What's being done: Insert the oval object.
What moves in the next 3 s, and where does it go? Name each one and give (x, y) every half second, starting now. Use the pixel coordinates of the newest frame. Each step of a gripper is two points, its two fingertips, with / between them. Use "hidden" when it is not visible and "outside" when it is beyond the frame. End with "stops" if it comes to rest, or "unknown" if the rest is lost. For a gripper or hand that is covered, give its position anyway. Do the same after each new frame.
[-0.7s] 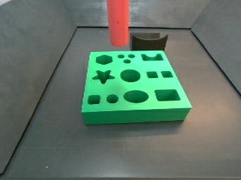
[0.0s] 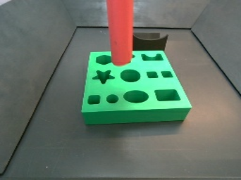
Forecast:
red oval peg: (121, 25) (133, 36) (134, 51) (133, 54) (133, 58) (138, 64) (144, 70)
gripper: outside (147, 10)/(125, 7) (143, 33)/(128, 26) (136, 43)/(128, 33) (137, 48)/(135, 37) (140, 52)/(138, 41) (148, 62)/(145, 52)

